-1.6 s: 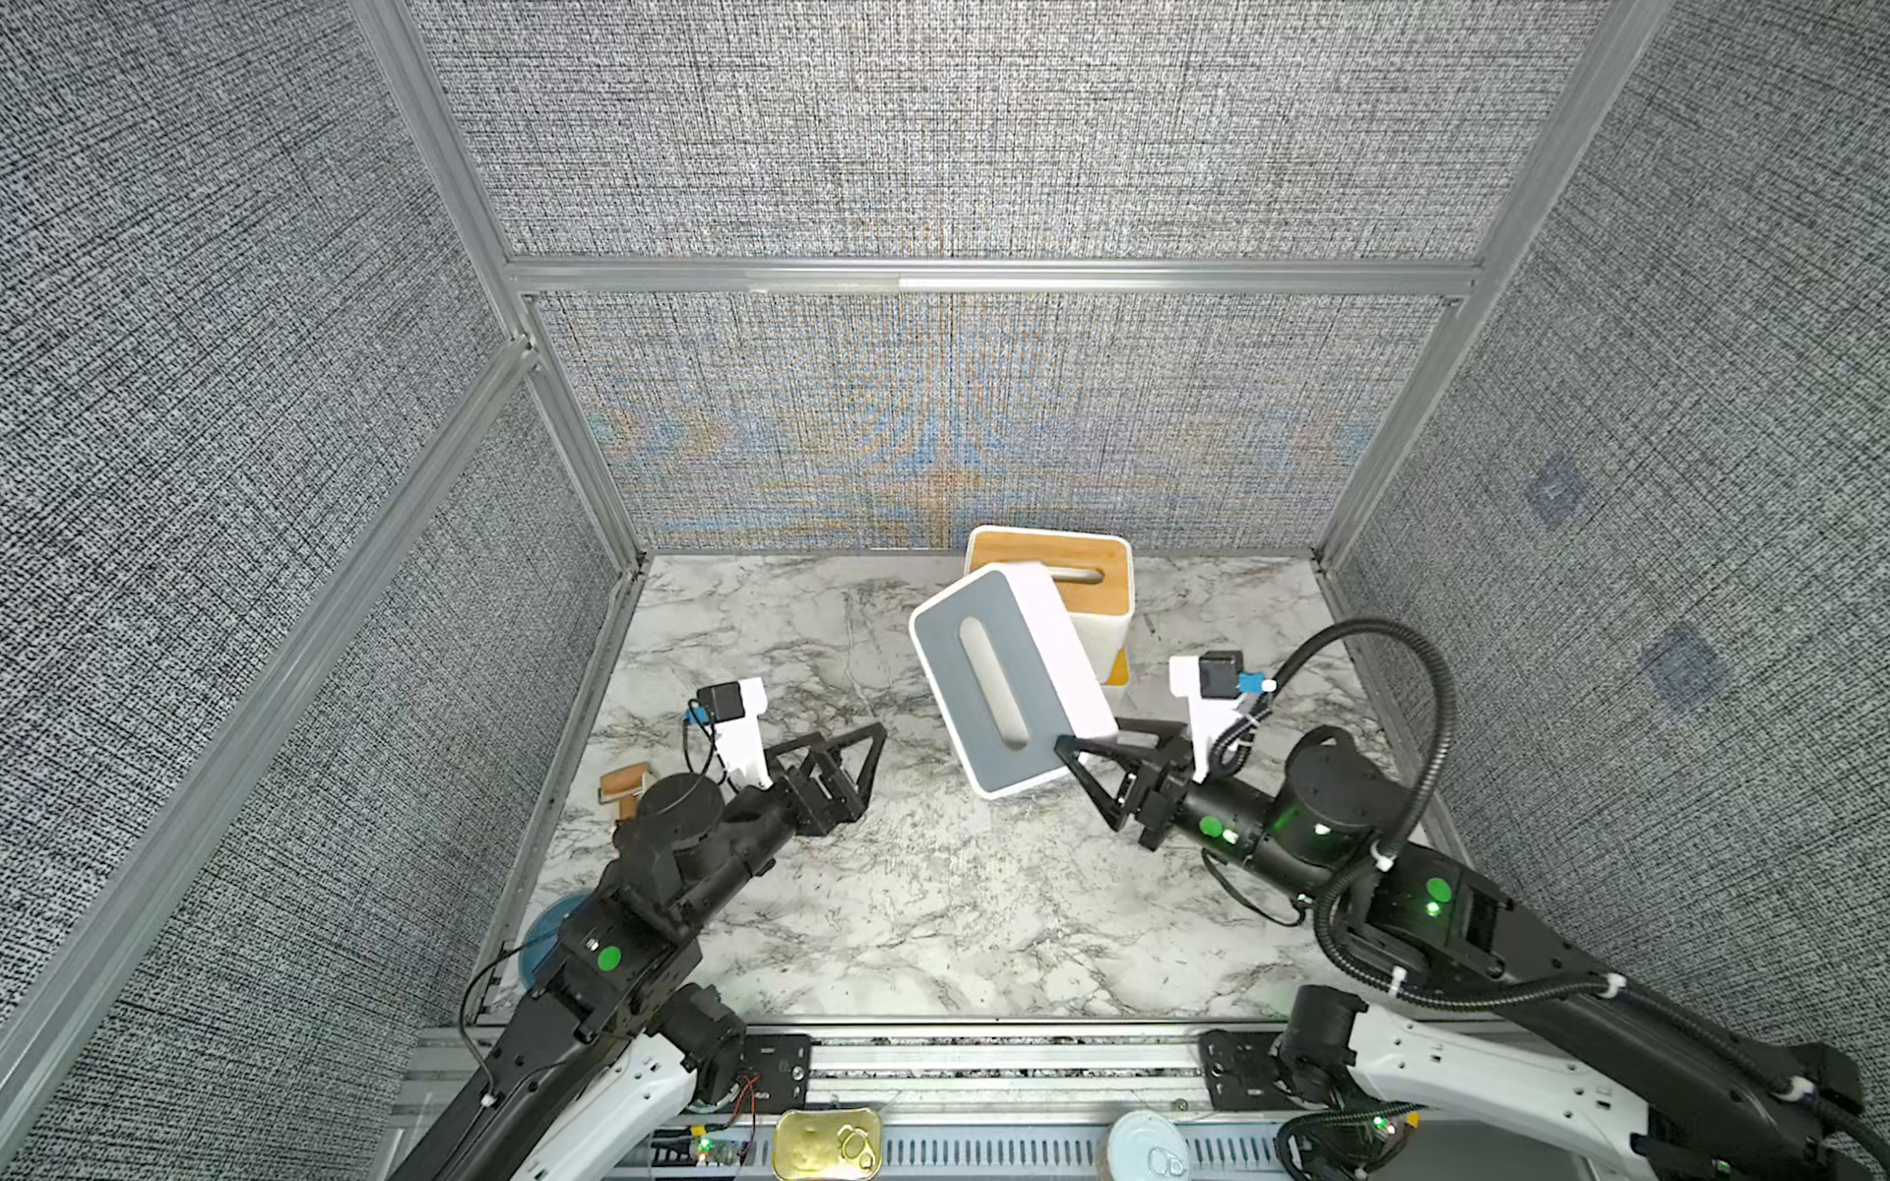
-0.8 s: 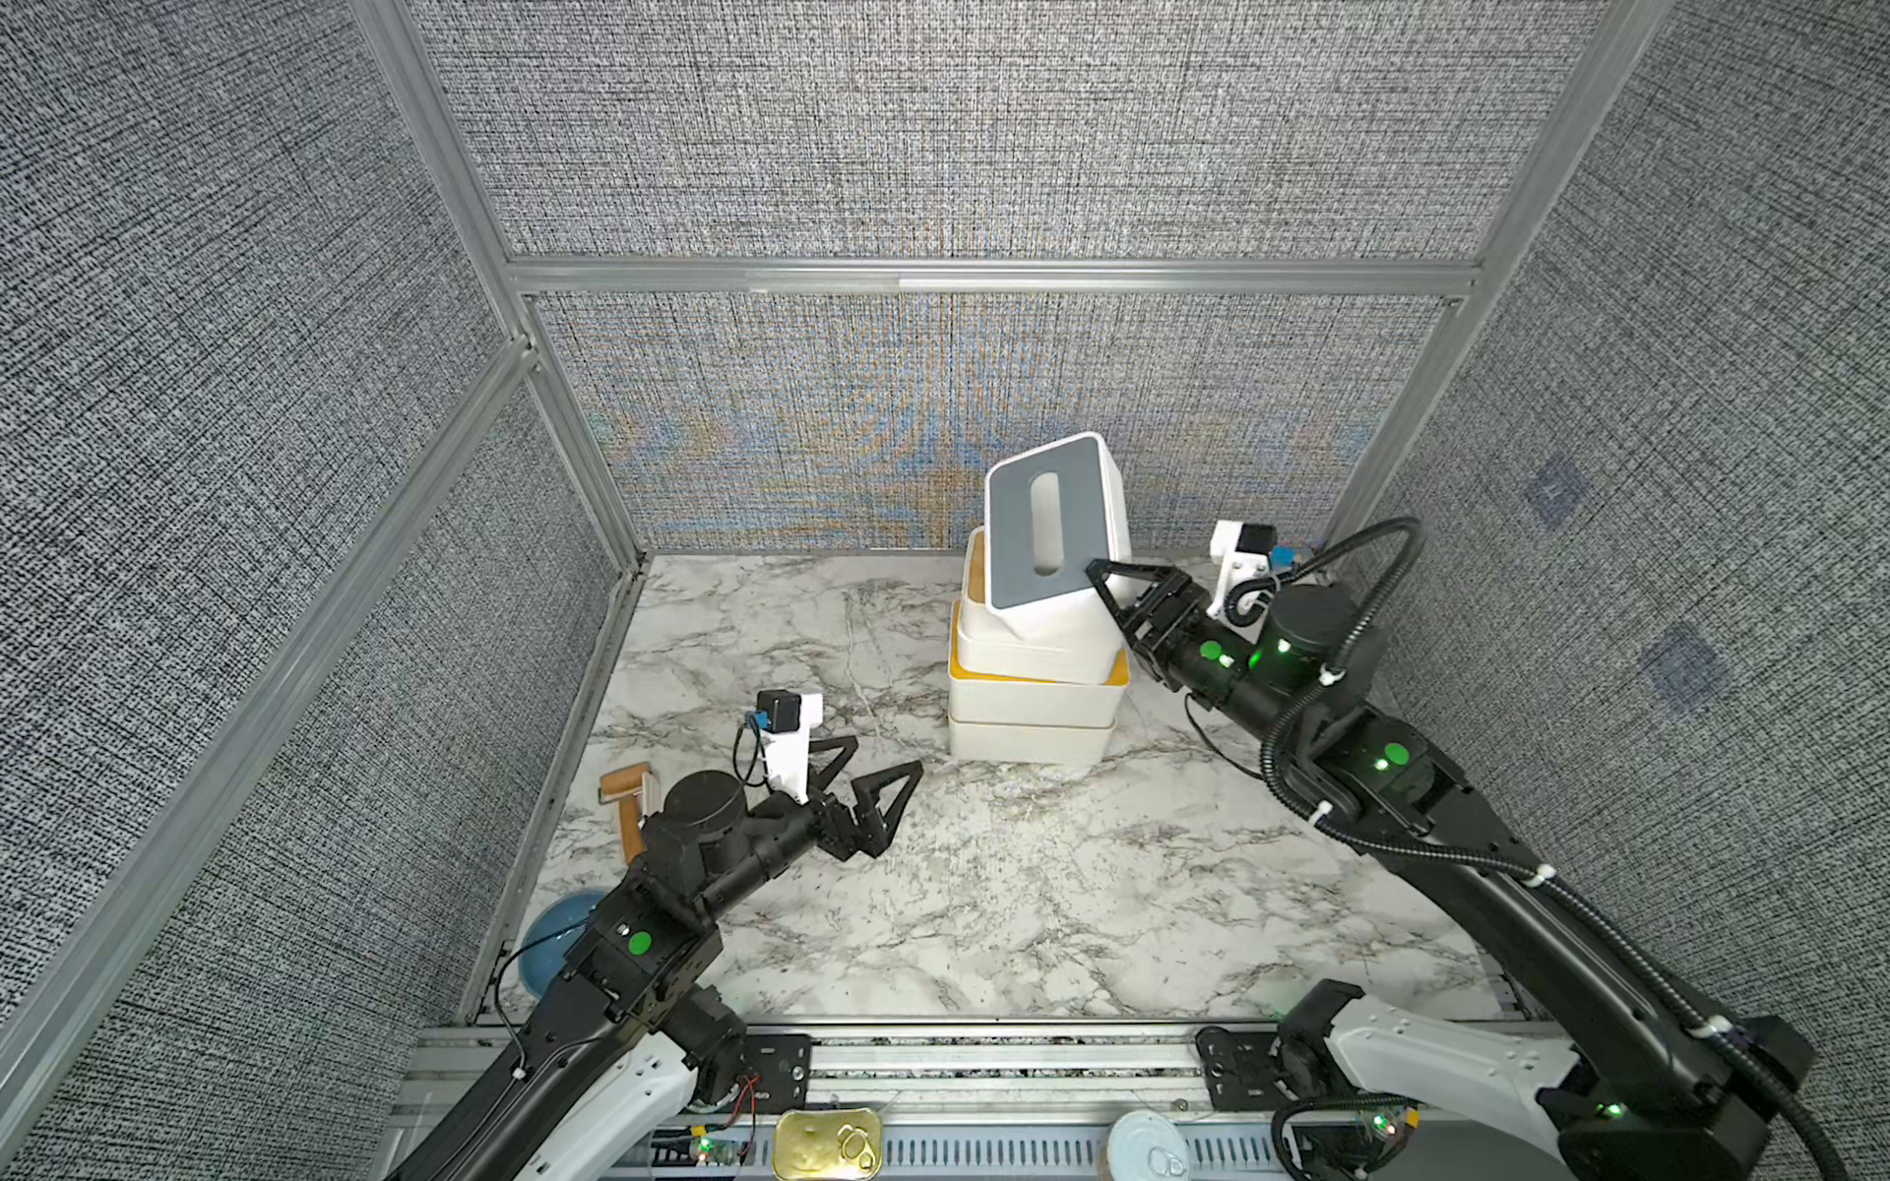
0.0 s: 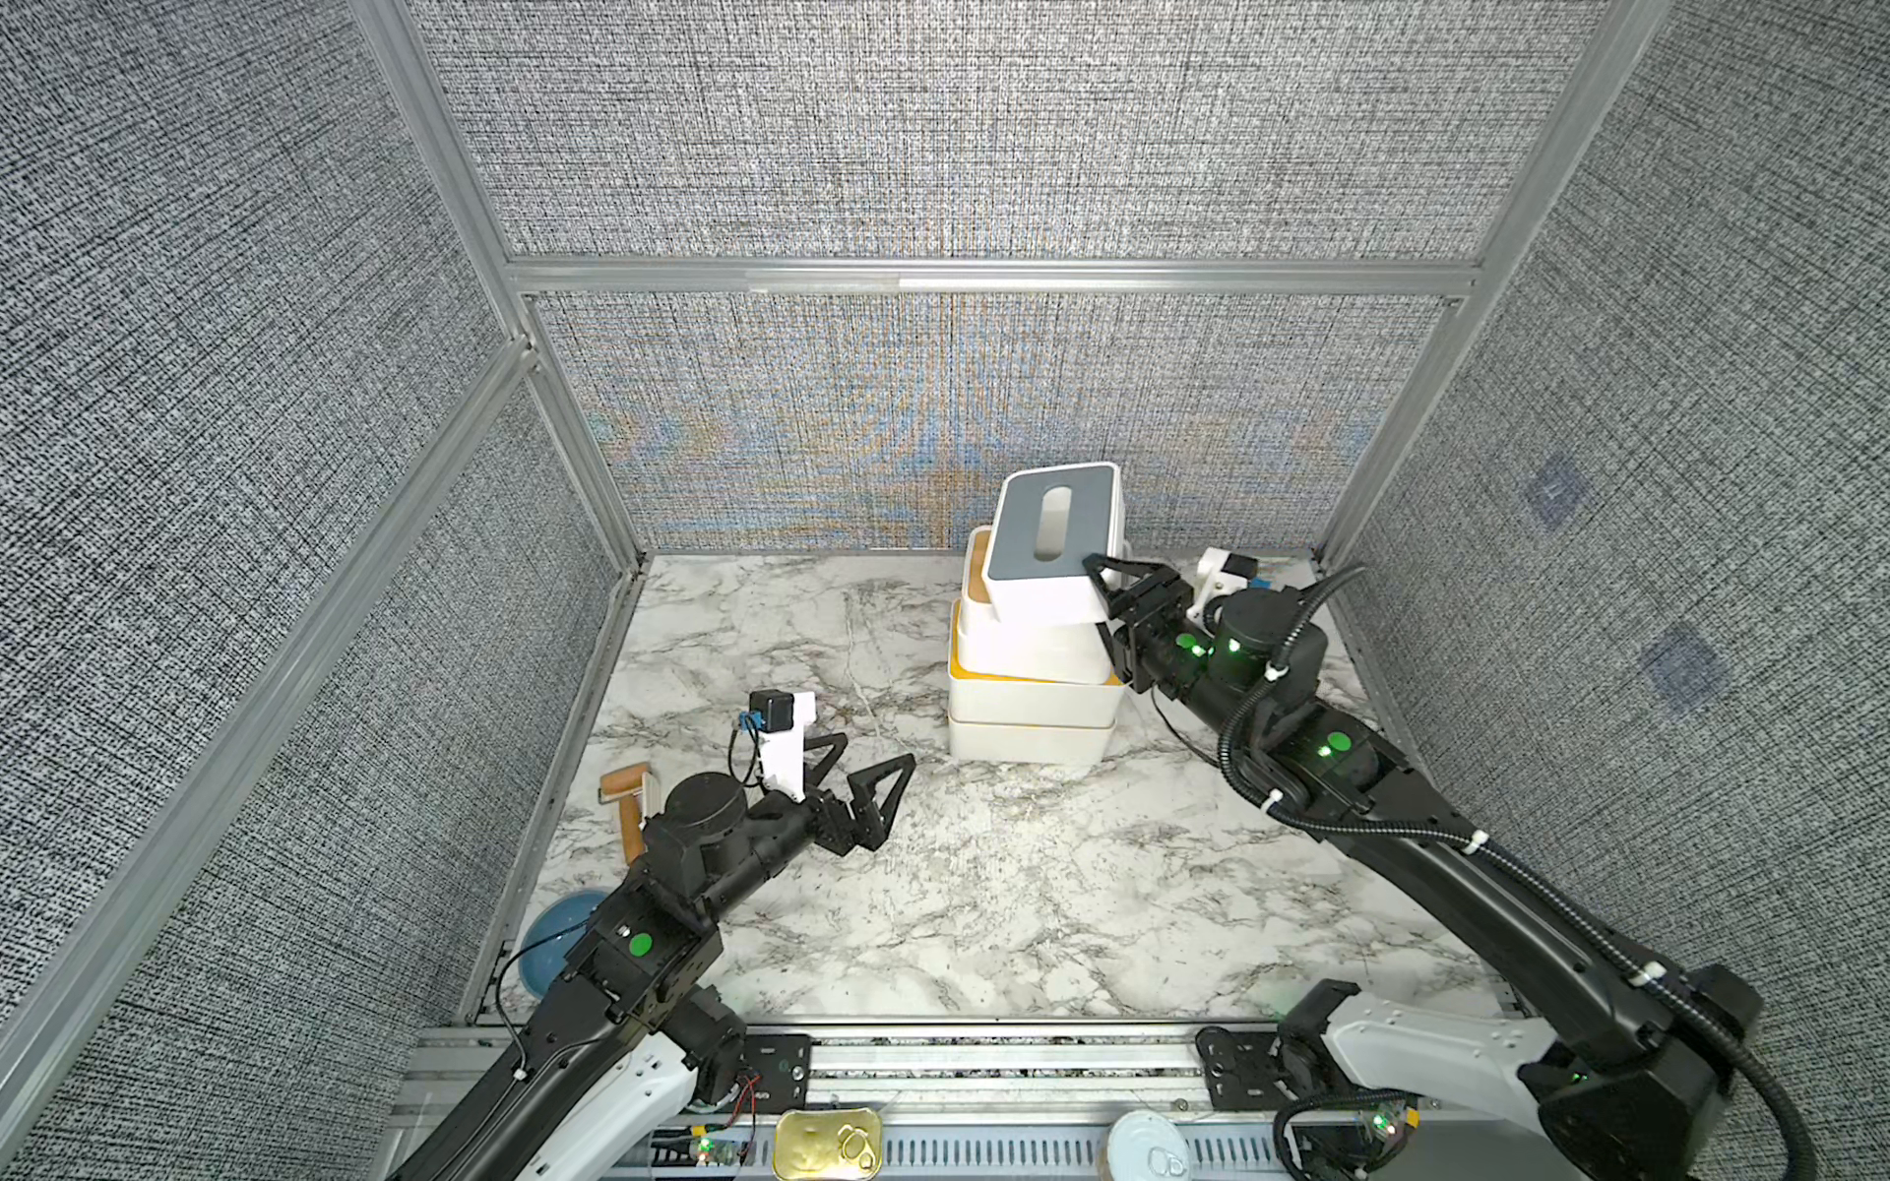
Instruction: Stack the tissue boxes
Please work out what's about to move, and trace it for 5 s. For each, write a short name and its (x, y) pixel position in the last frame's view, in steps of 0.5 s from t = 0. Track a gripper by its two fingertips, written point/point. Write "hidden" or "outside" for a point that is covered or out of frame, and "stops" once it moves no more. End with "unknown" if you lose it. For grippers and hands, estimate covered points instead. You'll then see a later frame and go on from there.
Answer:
robot's left gripper: (849, 739)/(914, 761) (849, 740)/(913, 761) (848, 739)/(912, 761) (846, 739)/(911, 760) (843, 738)/(909, 758) (842, 738)/(908, 758) (858, 727)/(917, 744) (891, 682)/(942, 694) (886, 673)/(940, 686) (906, 670)/(959, 681) (966, 647)/(1021, 663)
robot's right gripper: (1088, 561)/(1092, 601) (1074, 561)/(1076, 601) (1082, 569)/(1081, 607) (1101, 569)/(1097, 608) (1099, 570)/(1093, 620) (1108, 566)/(1106, 627) (1151, 573)/(1173, 627) (1096, 582)/(1129, 628) (1047, 592)/(1085, 630) (1170, 509)/(1227, 538) (1139, 448)/(1179, 473)

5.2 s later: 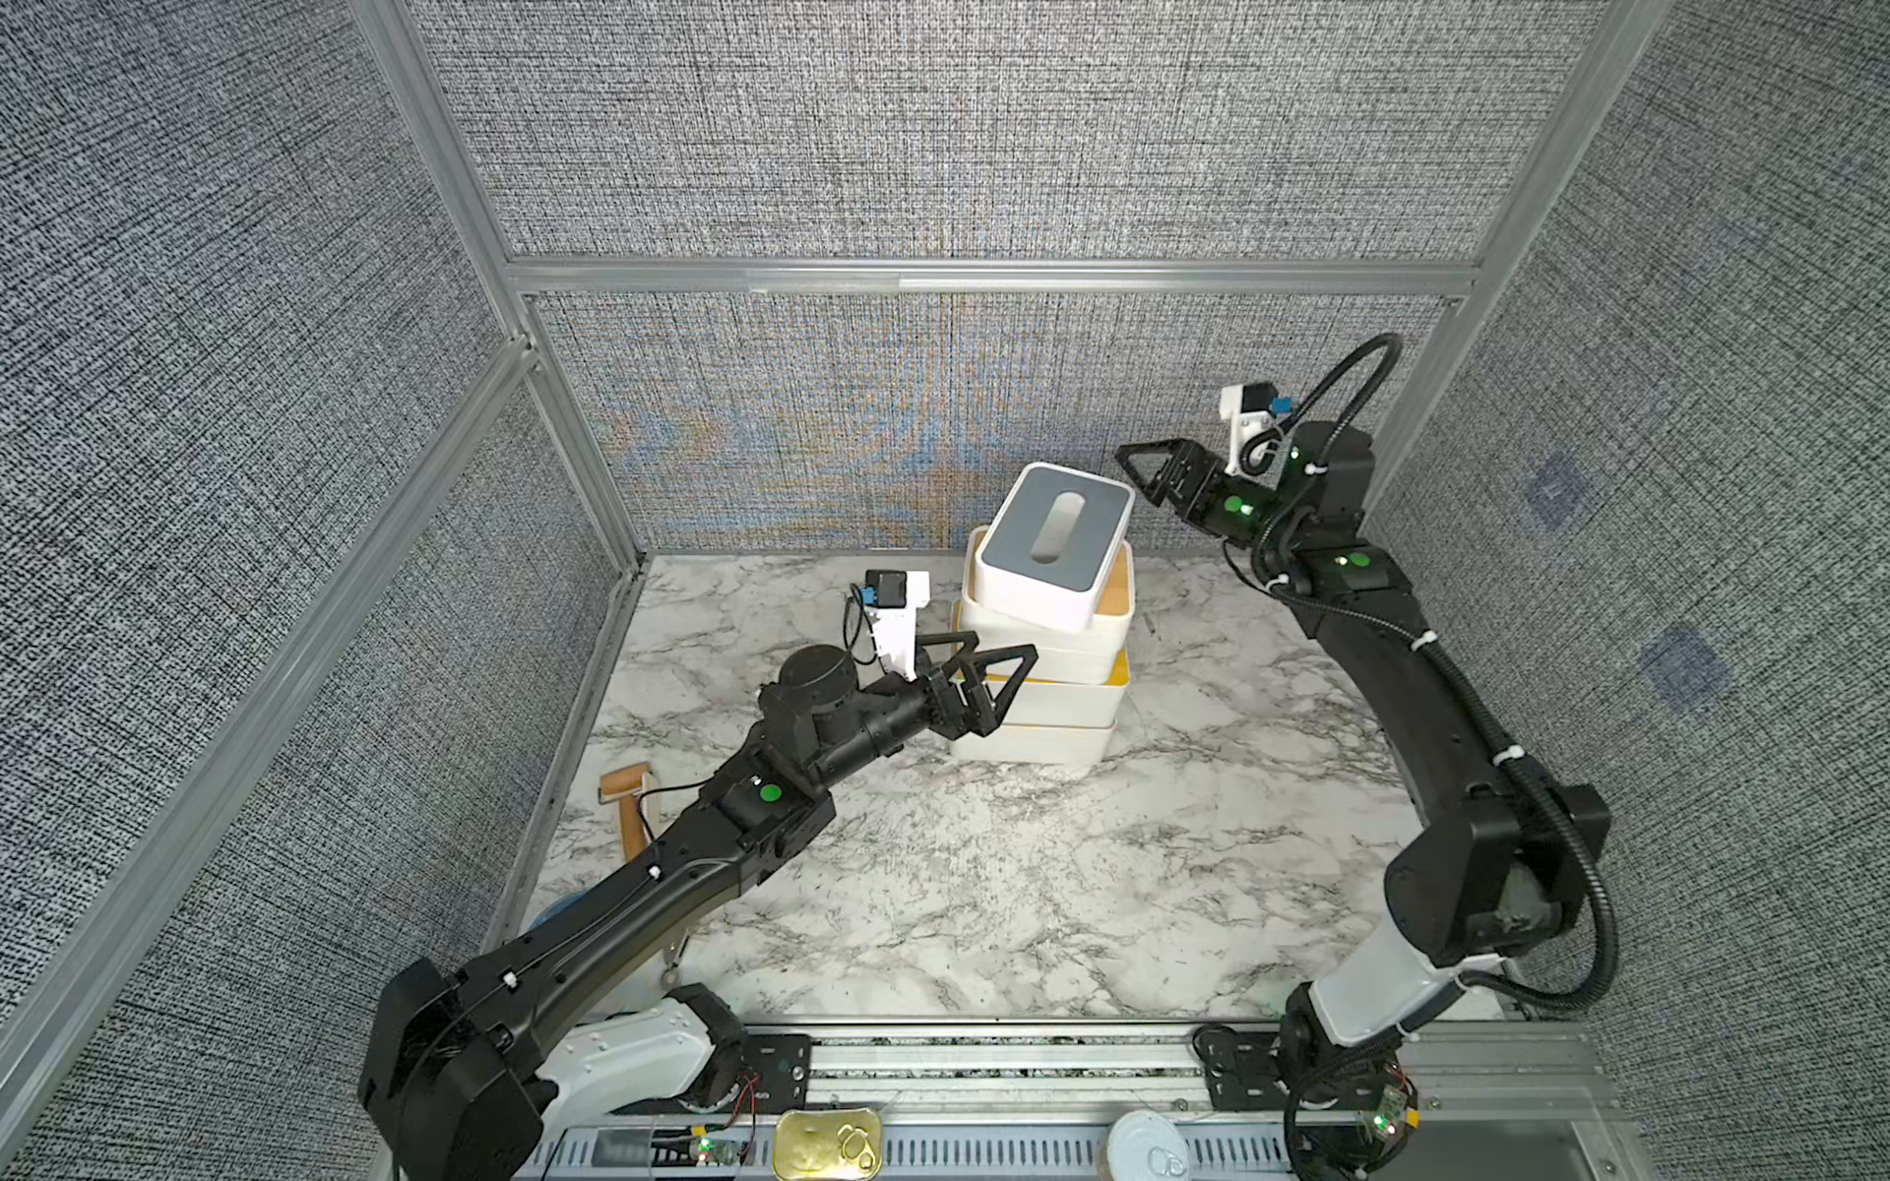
robot's left gripper: (978, 637)/(1034, 652) (1003, 621)/(1062, 637) (1003, 613)/(1065, 628) (1005, 603)/(1069, 618) (1003, 596)/(1069, 609) (991, 591)/(1060, 601) (982, 577)/(1052, 585) (973, 562)/(1043, 565) stops
robot's right gripper: (1120, 451)/(1156, 474) (1097, 467)/(1128, 483) (1085, 475)/(1114, 487) (1084, 485)/(1111, 493) (1094, 499)/(1120, 503) (1107, 514)/(1133, 515) (1110, 528)/(1138, 530) (1114, 533)/(1143, 532) (1113, 548)/(1143, 549) stops

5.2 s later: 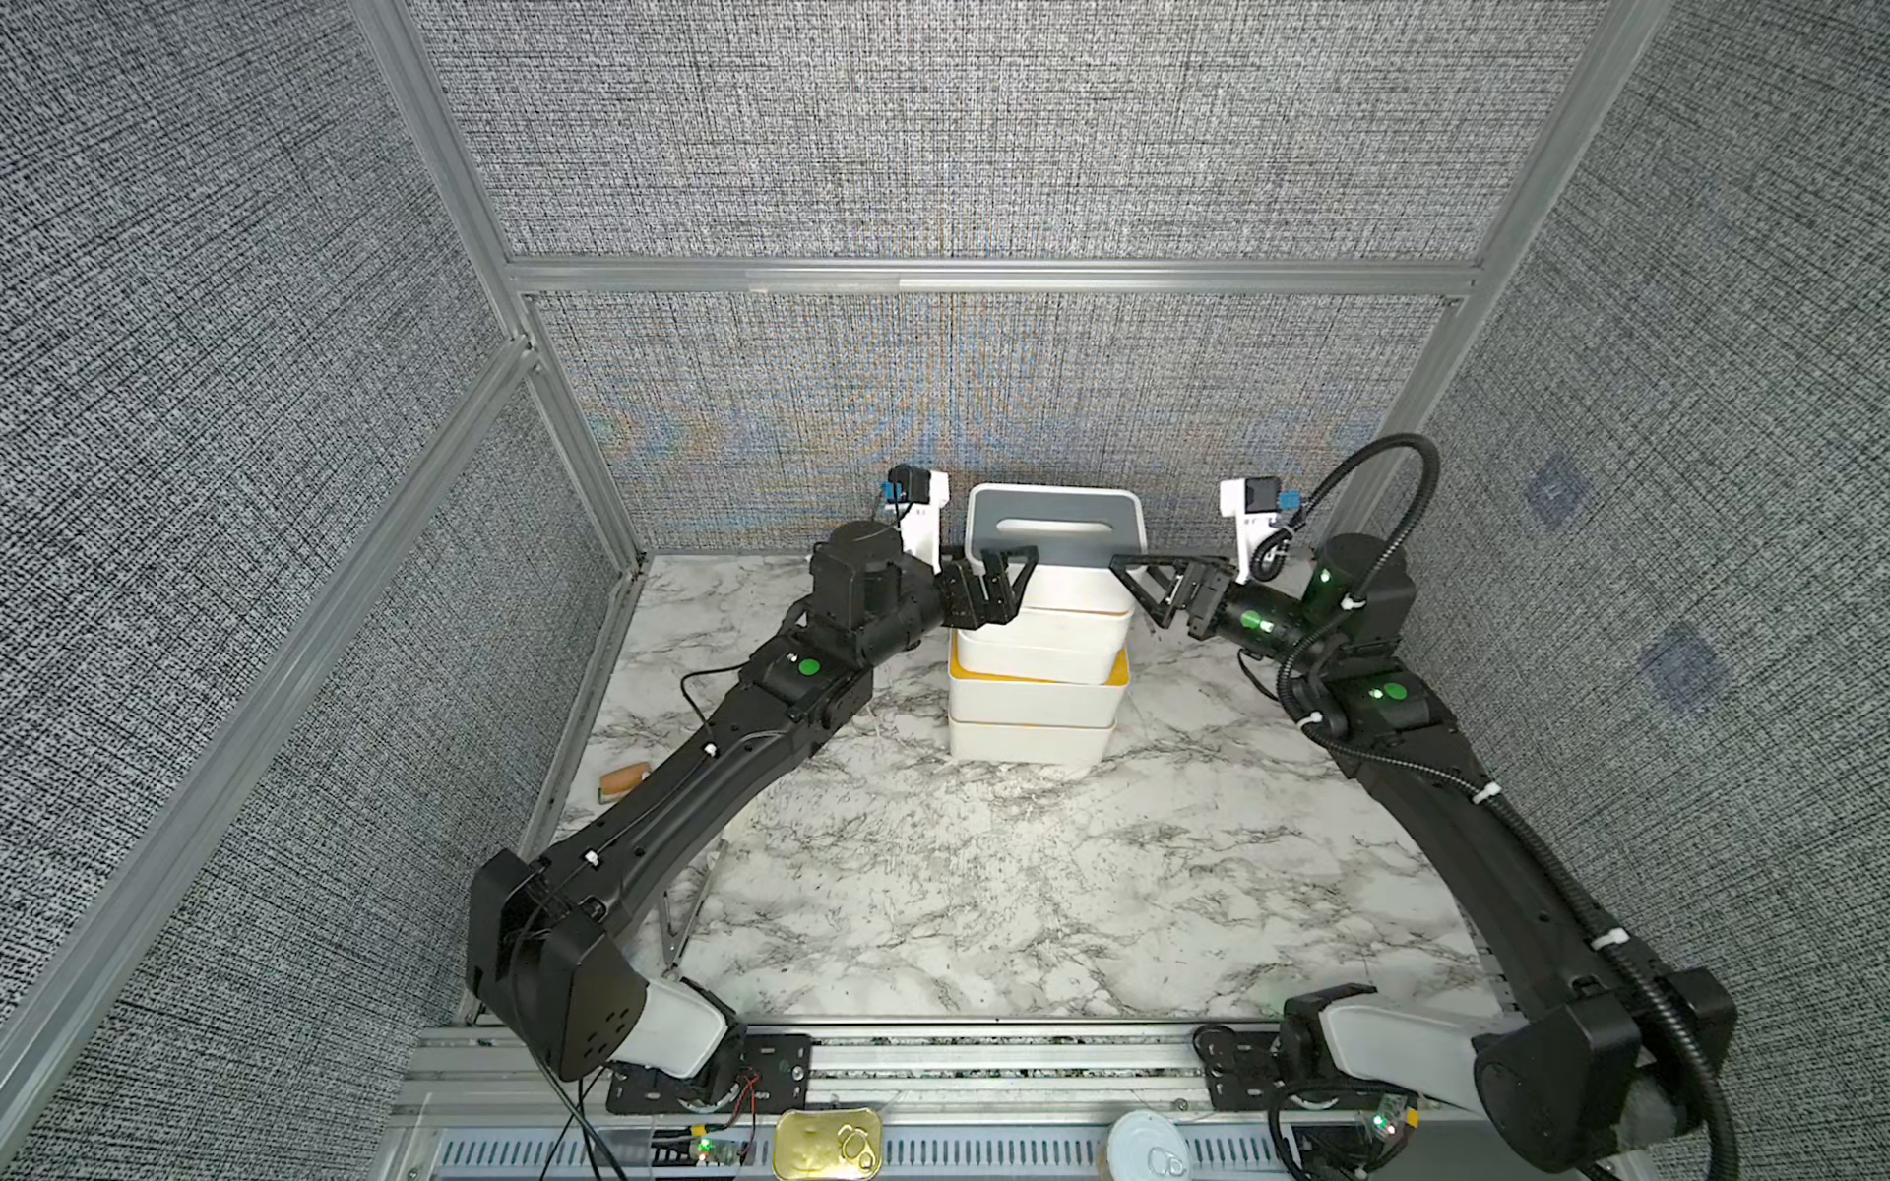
robot's left gripper: (969, 553)/(1038, 555) (967, 552)/(1037, 554) (952, 549)/(1020, 559) (907, 642)/(968, 668) (903, 697)/(960, 720) (897, 699)/(953, 726) (902, 703)/(958, 728) (900, 700)/(956, 727) (900, 700)/(956, 726) (899, 709)/(954, 735) (897, 717)/(950, 745)
robot's right gripper: (1111, 562)/(1141, 562) (1112, 563)/(1142, 562) (1145, 550)/(1179, 555) (1214, 547)/(1258, 585) (1160, 542)/(1202, 581) (1097, 548)/(1139, 578) (1080, 570)/(1124, 597) (1113, 580)/(1151, 605) (1170, 598)/(1204, 628) (1175, 583)/(1212, 617) (1148, 580)/(1171, 628)

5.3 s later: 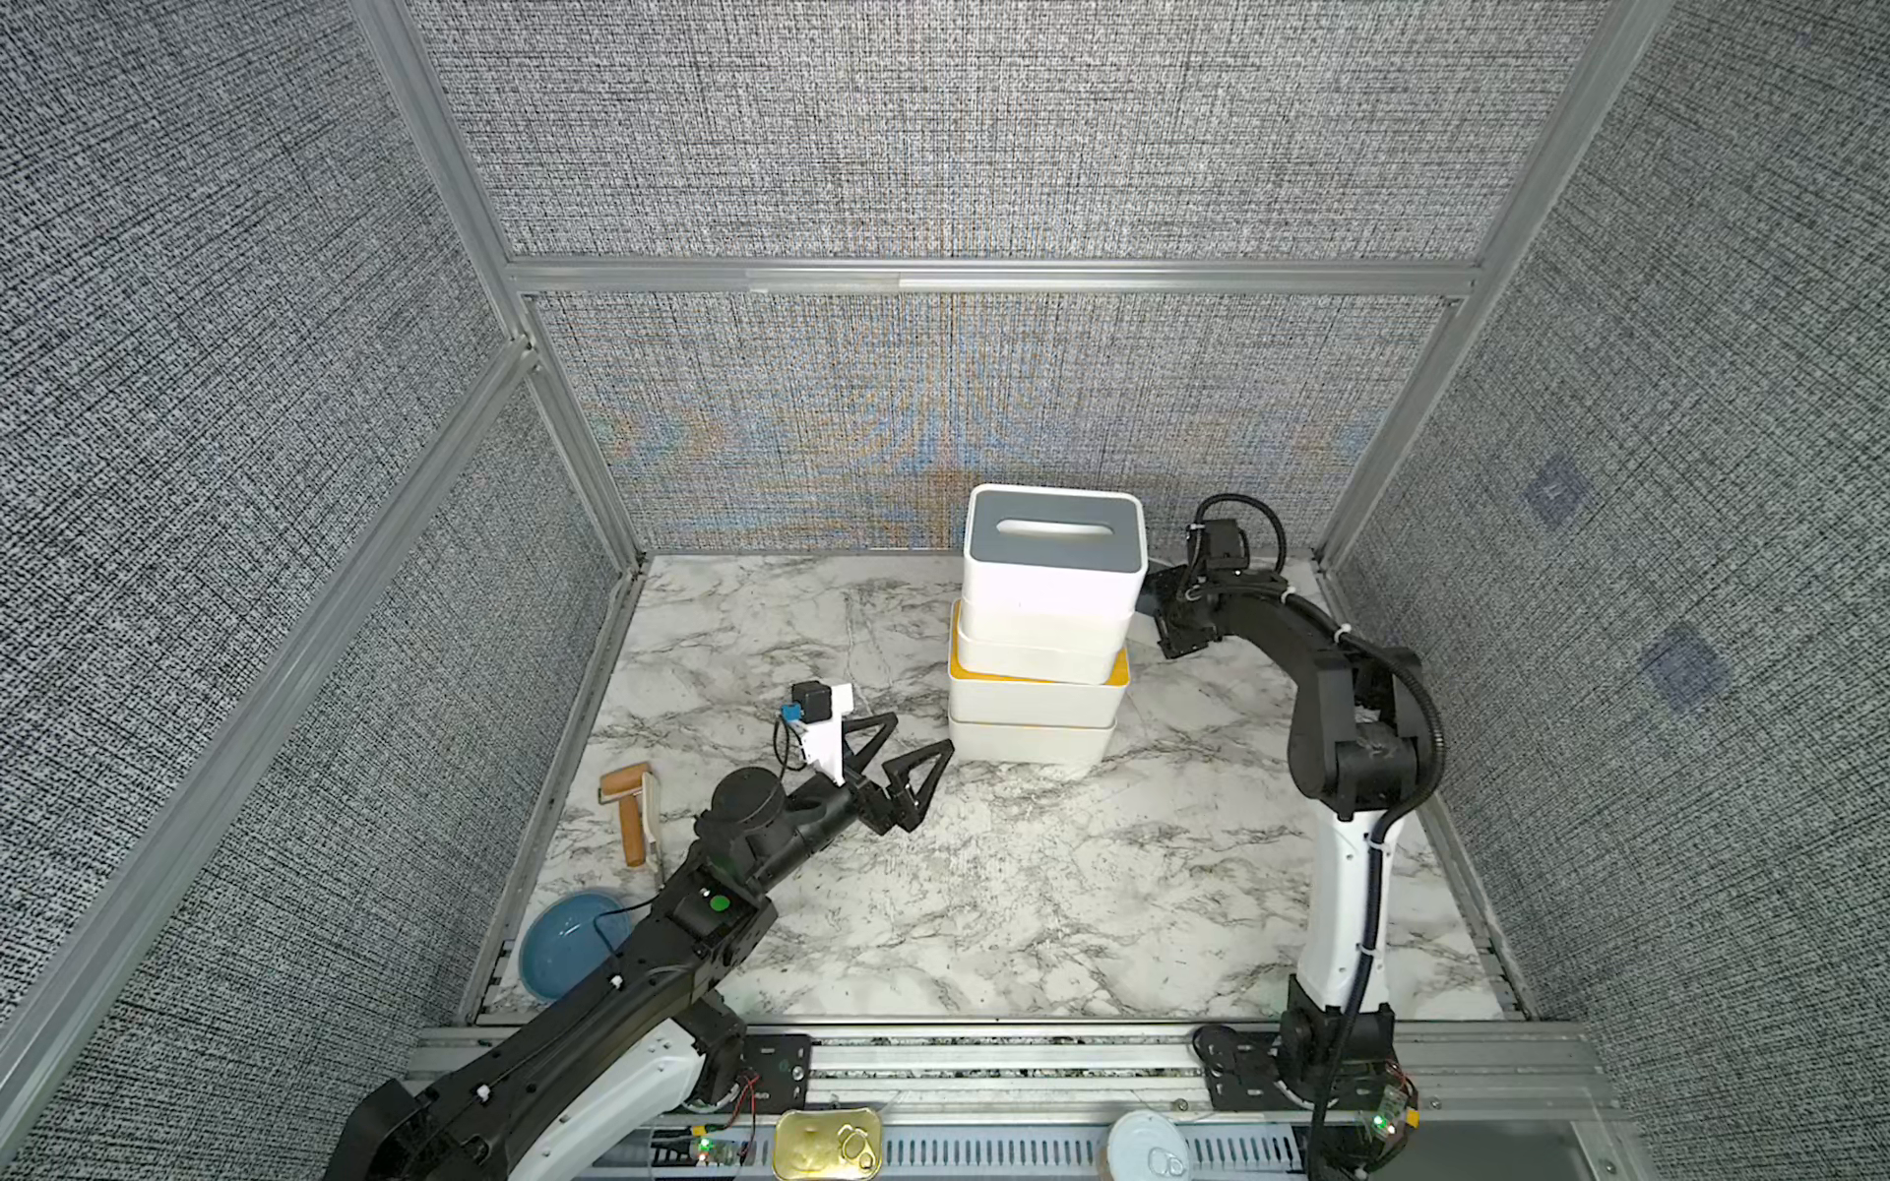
white tissue box with grey lid: (1110, 596) (1110, 602) (1110, 602) (1124, 608) (1190, 635) (1230, 650) (1243, 651) (1269, 701) (1261, 719) (1235, 732) (1224, 745)
robot's left gripper: (897, 718)/(950, 746) (901, 721)/(954, 747) (902, 721)/(956, 746) (901, 722)/(954, 748) (903, 730)/(953, 755) (905, 739)/(951, 764) (909, 751)/(954, 777) (933, 779)/(972, 812) (969, 801)/(1005, 854) (1021, 770)/(1058, 838) (1093, 751)/(1132, 820)
robot's right gripper: (1148, 592)/(1162, 639) (1155, 585)/(1163, 633) (1157, 577)/(1162, 630) (1167, 604)/(1170, 650) (1241, 652)/(1244, 686) (1256, 662)/(1262, 695) (1268, 662)/(1272, 698) (1299, 711)/(1300, 749) (1292, 735)/(1289, 771) (1263, 735)/(1261, 769) (1249, 746)/(1248, 779)

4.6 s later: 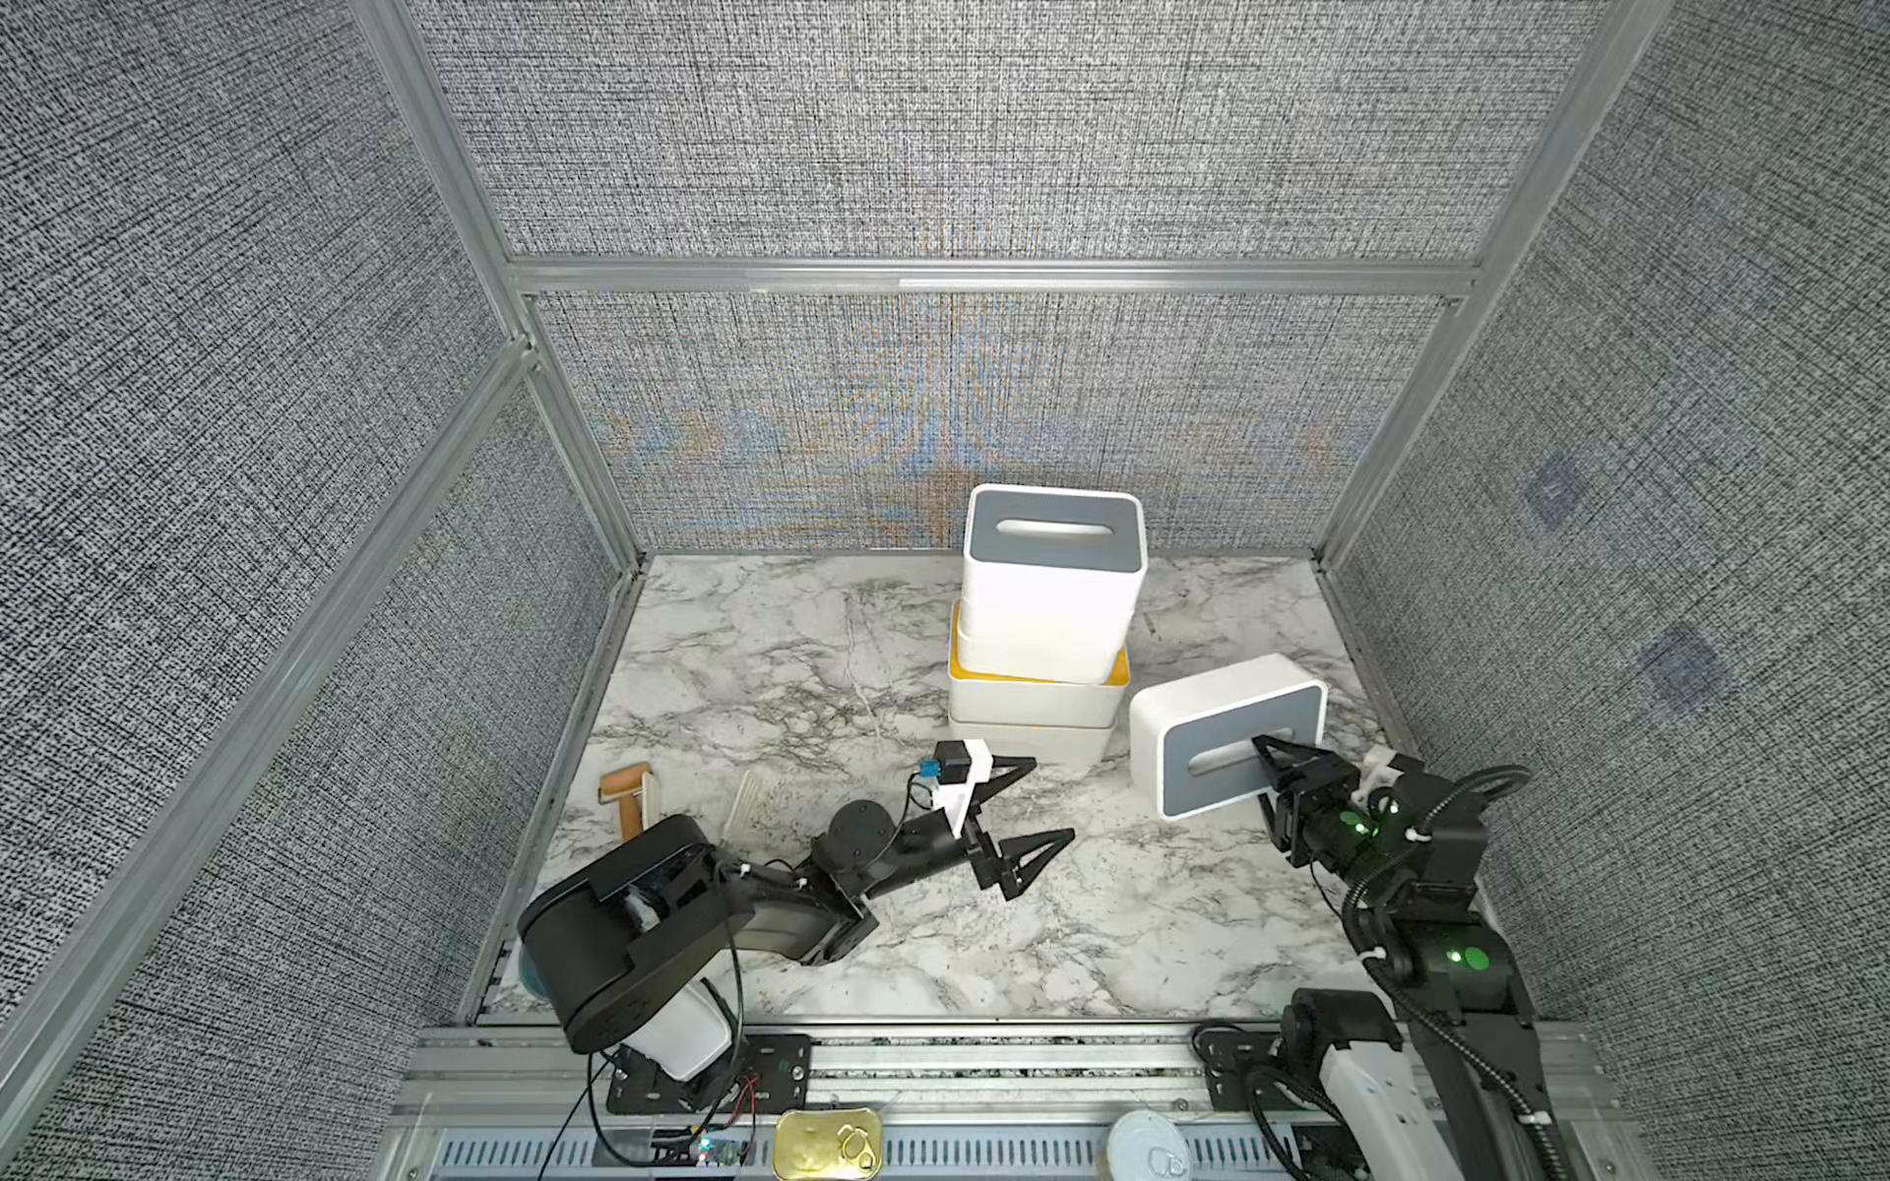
white tissue box with grey lid: (1228, 735) (1223, 747) (1225, 756) (1227, 759) (1229, 756) (1231, 751) (1227, 750) (1221, 752) (1195, 732) (1190, 708) (1175, 641)
robot's left gripper: (1036, 765)/(1072, 834) (1102, 751)/(1143, 820) (1136, 773)/(1174, 848) (1144, 779)/(1182, 854) (1143, 774)/(1183, 837) (1145, 780)/(1177, 832) (1149, 774)/(1184, 831) (1147, 784)/(1173, 827) (1120, 769)/(1151, 812) (1109, 752)/(1139, 799) (1081, 685)/(1116, 729)
robot's right gripper: (1255, 739)/(1253, 772) (1250, 748)/(1249, 780) (1255, 750)/(1254, 781) (1254, 753)/(1253, 785) (1256, 752)/(1254, 784) (1256, 749)/(1254, 781) (1253, 749)/(1251, 781) (1253, 750)/(1250, 781) (1265, 742)/(1266, 791) (1285, 755)/(1297, 787) (1294, 744)/(1315, 753)

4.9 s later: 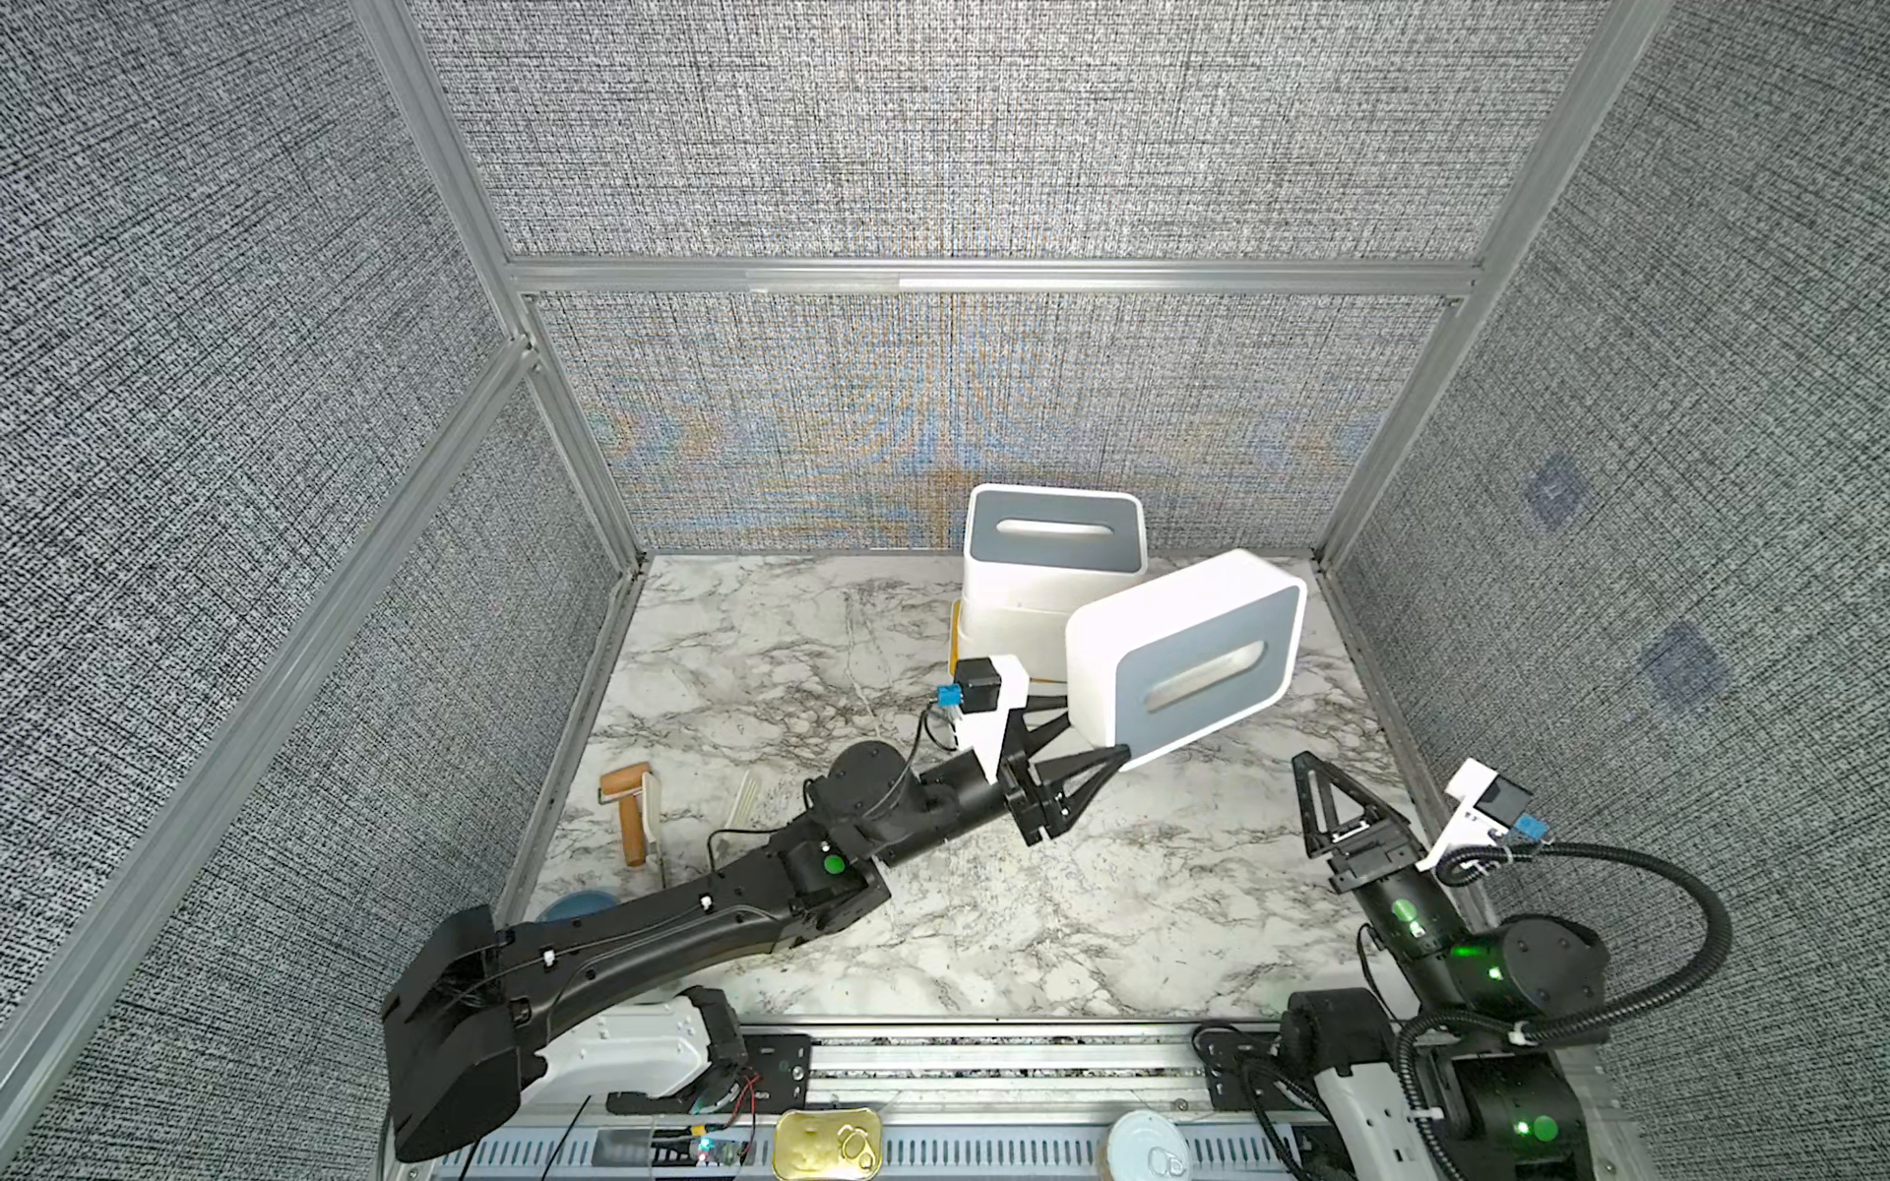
white tissue box with grey lid: (1187, 658) (1128, 571) (1075, 487) (1043, 472) (1051, 472) (1044, 485) (1039, 493) stops
robot's left gripper: (1091, 701)/(1125, 747) (1041, 621)/(1079, 655) (997, 534)/(1031, 544) (965, 520)/(980, 505) (968, 522)/(972, 499) (970, 535)/(974, 507) (967, 547)/(969, 517) stops
robot's right gripper: (1298, 753)/(1319, 764) (1259, 695)/(1278, 698) (1266, 682)/(1287, 677) (1242, 669)/(1266, 665) (1216, 655)/(1246, 651) (1205, 641)/(1242, 638) (1182, 607)/(1226, 606) (1153, 571)/(1206, 571) (1122, 538)/(1184, 540) (1104, 516)/(1169, 520) (1074, 509)/(1142, 514)

